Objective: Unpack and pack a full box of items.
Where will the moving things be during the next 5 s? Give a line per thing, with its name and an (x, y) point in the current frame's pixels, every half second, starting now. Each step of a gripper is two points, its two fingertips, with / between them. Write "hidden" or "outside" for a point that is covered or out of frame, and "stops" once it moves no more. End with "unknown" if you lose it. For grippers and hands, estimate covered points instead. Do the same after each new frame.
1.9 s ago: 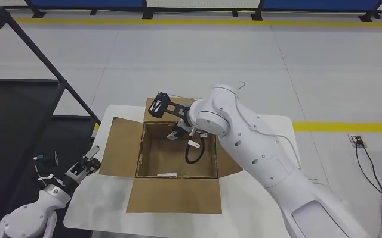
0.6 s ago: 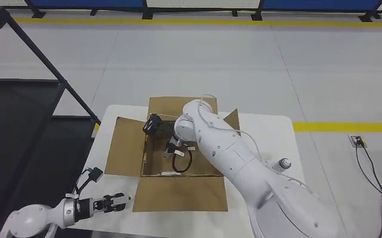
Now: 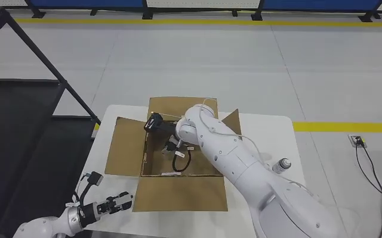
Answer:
open cardboard box: (182, 152) (182, 152) (180, 154) (180, 155) (179, 159) (179, 162) (179, 164) (178, 165) (178, 165) (178, 168) (178, 169)
white spray bottle: (168, 175) (168, 175) (166, 177) (166, 178) (164, 181) (163, 185) (163, 187) (162, 188) stops
robot's left gripper: (130, 198)/(131, 197) (143, 201)/(145, 201) (144, 205)/(144, 205) (142, 204)/(142, 204) (128, 202)/(128, 200) (119, 193)/(112, 189) (101, 184)/(85, 181) (100, 179)/(84, 174) (95, 171)/(75, 165) (94, 170)/(72, 163) (94, 173)/(71, 166)
robot's right gripper: (162, 154)/(178, 126) (166, 162)/(179, 132) (167, 175)/(177, 145) (165, 183)/(175, 152) (163, 187)/(173, 156) (164, 193)/(174, 163) (163, 194)/(174, 164) (161, 192)/(173, 161) (166, 195)/(179, 165) (170, 200)/(181, 170) (173, 194)/(180, 176)

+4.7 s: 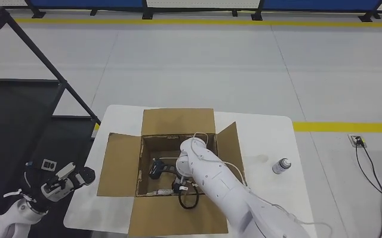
white spray bottle: (162, 193) (163, 190) (163, 187) (163, 187) (163, 188) (164, 187) (164, 181) (164, 176) (163, 178) (162, 186) (160, 192)
robot's left gripper: (94, 171)/(72, 164) (94, 174)/(71, 167) (93, 175)/(71, 168) (96, 175)/(74, 168) (96, 177)/(75, 171) (96, 178)/(75, 172) (97, 178)/(76, 173) (99, 180)/(80, 176) (100, 182)/(81, 178) stops
robot's right gripper: (172, 200)/(182, 172) (173, 190)/(179, 175) (170, 190)/(177, 165) (168, 194)/(176, 162) (171, 196)/(174, 164) (172, 190)/(172, 178) (175, 186)/(176, 176) (174, 183)/(176, 173) (172, 184)/(174, 170) (177, 192)/(181, 168) (171, 193)/(175, 161)

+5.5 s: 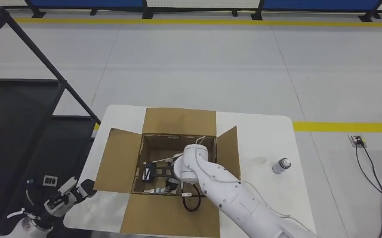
white spray bottle: (160, 191) (160, 191) (160, 190) (159, 189) (160, 190) (160, 184) (164, 174) (169, 175) (174, 176) (178, 174) (181, 171)
robot's left gripper: (96, 183)/(73, 179) (93, 181)/(68, 176) (92, 180)/(68, 175) (92, 181)/(69, 175) (93, 181)/(70, 175) (93, 181)/(70, 174) (94, 180)/(71, 175) (96, 181)/(75, 176) (98, 183)/(78, 179) (100, 185)/(80, 181) (100, 186)/(81, 183)
robot's right gripper: (166, 195)/(170, 160) (163, 197)/(169, 164) (163, 193)/(174, 162) (161, 191)/(171, 159) (165, 196)/(172, 164) (165, 190)/(169, 169) (166, 177)/(168, 170) (169, 173)/(171, 166) (170, 175)/(173, 168) (183, 178)/(186, 171) (179, 169)/(184, 162)

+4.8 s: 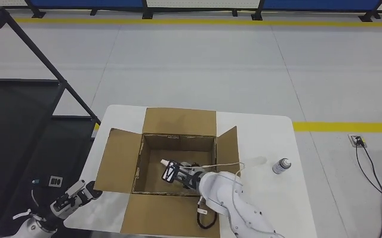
white spray bottle: (178, 170) (186, 172) (192, 173) (228, 182) (288, 193) (300, 182) (296, 175) (291, 173) (287, 173) (288, 176) (287, 178)
robot's left gripper: (100, 185)/(81, 182) (104, 188)/(87, 186) (110, 191)/(97, 190) (108, 187)/(98, 181) (110, 183)/(101, 173) (110, 182)/(101, 172) (106, 182)/(94, 173) (108, 182)/(97, 172) (106, 181)/(95, 172) (108, 181)/(98, 171) (109, 180)/(98, 170)
robot's right gripper: (180, 174)/(183, 167) (186, 172)/(192, 165) (189, 177)/(195, 170) (206, 180)/(215, 172) (292, 198)/(300, 192) (293, 184)/(300, 182) (288, 175)/(295, 174) (286, 176)/(292, 176) (281, 173)/(287, 173) (282, 177)/(288, 177) (279, 178)/(290, 178)

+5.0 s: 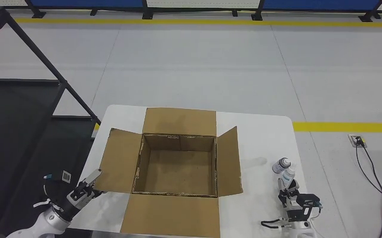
white spray bottle: (287, 178) (286, 180) (284, 183) (283, 187) (281, 189) stops
robot's left gripper: (109, 180)/(98, 170) (109, 180)/(99, 170) (109, 180)/(100, 170) (109, 180)/(99, 170) (109, 180)/(98, 170) (109, 180)/(99, 170) (108, 179)/(99, 169) (107, 179)/(97, 167) (109, 175)/(105, 165) (108, 168)/(108, 168) (104, 165)/(104, 165)
robot's right gripper: (279, 178)/(290, 178) (278, 180)/(289, 180) (283, 186)/(291, 185) (281, 189)/(290, 188) (277, 193)/(286, 191) (275, 194)/(289, 192) (275, 191)/(296, 189) (286, 190)/(314, 186) (280, 189)/(305, 184) (283, 190)/(306, 184) (284, 191)/(306, 185)

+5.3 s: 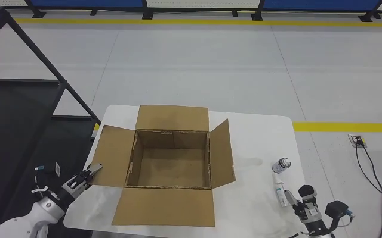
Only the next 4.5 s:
white spray bottle: (281, 190) (281, 190) (281, 190) (281, 190) (281, 190) (281, 188) (282, 186) (277, 173) (236, 160) (223, 158)
robot's left gripper: (101, 164)/(101, 164) (101, 159)/(101, 158) (90, 168)/(87, 154) (76, 173)/(51, 170) (76, 176)/(45, 178) stops
robot's right gripper: (285, 192)/(306, 186) (284, 192)/(305, 187) (283, 195)/(307, 189) (274, 195)/(303, 186) (267, 199)/(299, 189) (272, 194)/(288, 190) (278, 190)/(285, 189) (278, 174)/(288, 171) (226, 161)/(236, 155) (228, 161)/(238, 155)

